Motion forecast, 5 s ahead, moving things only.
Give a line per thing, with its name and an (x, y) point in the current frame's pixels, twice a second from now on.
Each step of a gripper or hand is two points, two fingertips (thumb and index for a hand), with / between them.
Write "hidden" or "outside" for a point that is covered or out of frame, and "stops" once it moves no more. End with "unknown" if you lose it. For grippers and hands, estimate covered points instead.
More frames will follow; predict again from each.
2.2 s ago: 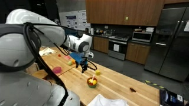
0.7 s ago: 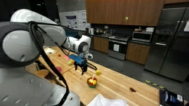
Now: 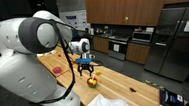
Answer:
gripper: (90, 77)/(82, 76) (90, 69)/(82, 68) (91, 66)/(83, 65) (93, 65)/(86, 64) (95, 66)/(88, 66) (96, 67)/(89, 67) (96, 68)/(89, 70) (96, 69)/(89, 70) (97, 70)/(90, 72) (101, 70)/(95, 72) (100, 69)/(94, 72)

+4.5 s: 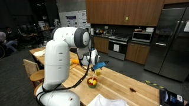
yellow block: (98, 72) (98, 72) (98, 72) (98, 72) (98, 72) (96, 73) (96, 71) (98, 72) (102, 75) hidden hidden
gripper: (101, 70)/(95, 72) (100, 69)/(94, 72) (99, 70)/(94, 73) (100, 71)/(95, 73) (100, 72)/(95, 74) (98, 73)/(94, 74) (97, 71)/(93, 72) (100, 72)/(96, 72) (107, 79)/(102, 77) (114, 82)/(110, 79) (119, 86)/(115, 83)

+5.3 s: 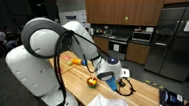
yellow block: (118, 85) (118, 87) hidden hidden hidden hidden hidden hidden hidden hidden (117, 92)
gripper: (122, 86)/(118, 82) (120, 87)/(116, 83) (116, 94)/(112, 88) (116, 93)/(112, 88) (117, 93)/(113, 88) (121, 94)/(117, 89) (124, 95)/(119, 90) (127, 95)/(122, 90) (125, 90)/(120, 86) (122, 91)/(118, 88) (120, 94)/(116, 91)

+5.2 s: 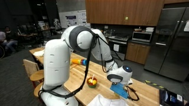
gripper: (119, 94)/(115, 91) (118, 96)/(113, 93) (119, 97)/(113, 93) (119, 97)/(112, 93) (120, 95)/(111, 91) (117, 89)/(108, 87) (114, 80)/(105, 79) stops

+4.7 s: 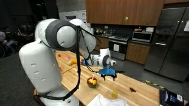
pink bowl: (57, 70) (57, 70) (57, 70) (57, 70) (57, 70) (57, 70) (58, 70) (62, 71) (67, 72) (71, 73) (72, 72)
light green ball: (70, 63) (70, 63) (70, 63) (70, 63) (70, 63) (70, 63) (70, 63) (70, 62) (70, 61) (73, 64) (85, 71)
stack of colorful cups: (80, 62) (80, 62) (80, 62) (80, 62) (80, 62) (80, 62) (80, 62) (80, 62) (80, 62) (80, 63) (79, 68)
human hand: outside outside outside outside outside outside (32, 74)/(36, 76) (46, 70)/(49, 69) (60, 65)/(62, 63) (70, 62)/(71, 58) outside

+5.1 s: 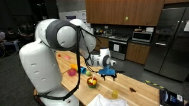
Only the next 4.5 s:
gripper: (114, 81)/(105, 80) (114, 81)/(105, 80) (114, 81)/(105, 80) (114, 81)/(105, 80) (114, 81)/(105, 80) (114, 81)/(105, 80) (114, 81)/(105, 80) (108, 74)/(100, 76) (103, 69)/(96, 72) (99, 69)/(93, 71)

